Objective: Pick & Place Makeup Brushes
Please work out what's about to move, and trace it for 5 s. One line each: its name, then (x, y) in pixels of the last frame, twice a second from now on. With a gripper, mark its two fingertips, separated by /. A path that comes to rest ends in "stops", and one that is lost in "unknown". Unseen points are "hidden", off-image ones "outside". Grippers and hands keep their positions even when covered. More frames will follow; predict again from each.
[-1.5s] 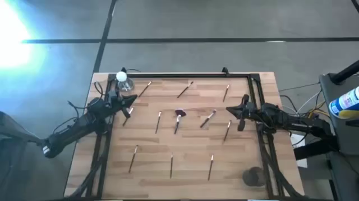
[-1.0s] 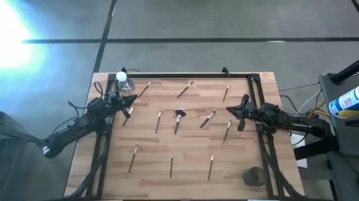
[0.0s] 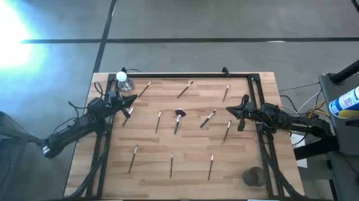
small black makeup brush: (128, 117) (128, 117) (128, 117) (128, 117) (128, 117) (128, 116) (127, 116) (145, 111) (162, 113) (175, 115) (182, 113)
robot's left gripper: (138, 98)/(138, 98) (138, 98)/(138, 98) (139, 98)/(139, 98) (142, 102)/(142, 102) (135, 102)/(135, 102) (132, 106)/(135, 107) (134, 107)/(134, 107) (148, 99)/(148, 99) (168, 111)/(168, 111) (182, 111)/(182, 111) (185, 108)/(185, 108)
robot's right gripper: (226, 109)/(226, 109) (226, 109)/(226, 109) (226, 109)/(226, 109) (226, 108)/(226, 108) (226, 107)/(226, 107) (227, 106)/(227, 106) (226, 107)/(226, 107) (227, 107)/(227, 107) (225, 108)/(225, 108) (220, 110)/(220, 110) (213, 113)/(213, 113)

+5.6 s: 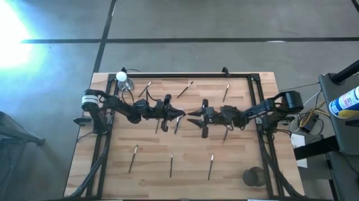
small black makeup brush: (183, 116) (183, 116) (197, 123) (210, 129) (224, 140) (236, 156) (246, 166) (252, 168) (251, 167) (248, 165) (247, 165)
robot's left gripper: (184, 113)/(184, 113) (184, 113)/(184, 113) (183, 112)/(183, 112) (180, 111)/(180, 114) (176, 113)/(176, 116) stops
robot's right gripper: (187, 120)/(187, 115) (182, 118)/(182, 114) (179, 115)/(179, 114) (193, 121)/(193, 121) (224, 139)/(224, 139) (234, 154)/(234, 154) (249, 164)/(249, 164) (252, 165)/(252, 165) (250, 163)/(250, 162) (246, 162)/(246, 162) (245, 159)/(245, 159)

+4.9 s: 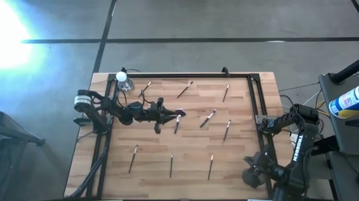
small black makeup brush: (247, 164) (247, 169) (252, 173) hidden (254, 175) stops
robot's left gripper: (177, 114)/(177, 117) (177, 114)/(177, 117) (177, 114)/(177, 117) (177, 115)/(177, 118) (177, 117)/(177, 119) (177, 114)/(177, 117) (178, 111)/(180, 113) (180, 111)/(181, 113) (180, 113)/(181, 114) (184, 113)/(184, 113) (184, 113)/(184, 113)
robot's right gripper: (245, 158)/(245, 158) (245, 166)/(245, 165) (247, 167)/(248, 166) (241, 162)/(241, 162) (208, 148)/(208, 148) (199, 131)/(199, 131) (198, 124)/(198, 124) (197, 124)/(197, 124) (197, 124)/(197, 124) (196, 126)/(196, 126) (182, 123)/(184, 118)

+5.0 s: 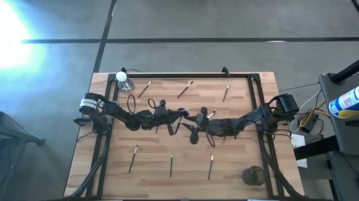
fan makeup brush: (181, 120) (181, 118) (182, 118) (184, 120) (201, 131) (222, 145) (239, 156) (247, 167) (248, 169) (247, 170) (250, 171)
robot's left gripper: (184, 113)/(184, 113) (183, 113)/(183, 113) (185, 113)/(185, 113) (183, 115)/(184, 116) (173, 114)/(173, 116) (176, 116)/(176, 118) stops
robot's right gripper: (182, 123)/(184, 118) (181, 118)/(183, 114) (180, 116)/(182, 114) (181, 117)/(182, 116) (201, 135)/(201, 133) (226, 144)/(227, 143) (243, 159)/(244, 158) (249, 171)/(250, 170) (251, 172)/(252, 171) (249, 174)/(251, 172) (250, 176)/(253, 173)

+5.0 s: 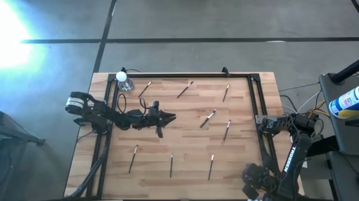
robot's left gripper: (176, 116)/(176, 118) (176, 115)/(176, 117) (175, 118)/(176, 120) (174, 120)/(174, 122) (160, 115)/(162, 117) (160, 113)/(161, 114) (165, 132)/(168, 135) (170, 148)/(173, 152) (171, 149)/(174, 154) (173, 149)/(176, 153) (170, 151)/(173, 155)
robot's right gripper: (250, 176)/(253, 173) (247, 173)/(247, 173) (213, 157)/(213, 157) (194, 133)/(194, 133) (191, 106)/(191, 106) stops

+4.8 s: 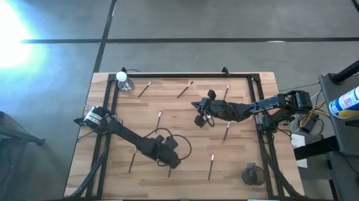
thin black makeup brush: (171, 165) (173, 165) (173, 169) (174, 174) (175, 177) (175, 173) (176, 167) (177, 162) (178, 160) (178, 159) (180, 155)
robot's left gripper: (172, 151)/(175, 155) (169, 152)/(170, 153) (165, 155)/(165, 155) (168, 164)/(168, 164) (170, 164)/(169, 169) (170, 164)/(169, 168) (165, 160)/(165, 161) (166, 159)/(166, 159) (166, 158)/(166, 158) (166, 158)/(166, 158) (166, 153)/(166, 156)
robot's right gripper: (191, 103)/(191, 103) (191, 103)/(191, 103) (191, 103)/(191, 103) (191, 103)/(191, 103) (191, 103)/(191, 103) (191, 103)/(191, 103) (190, 113)/(190, 113) (192, 148)/(192, 146) (188, 161)/(188, 157) (187, 160)/(187, 160) (189, 158)/(189, 157)

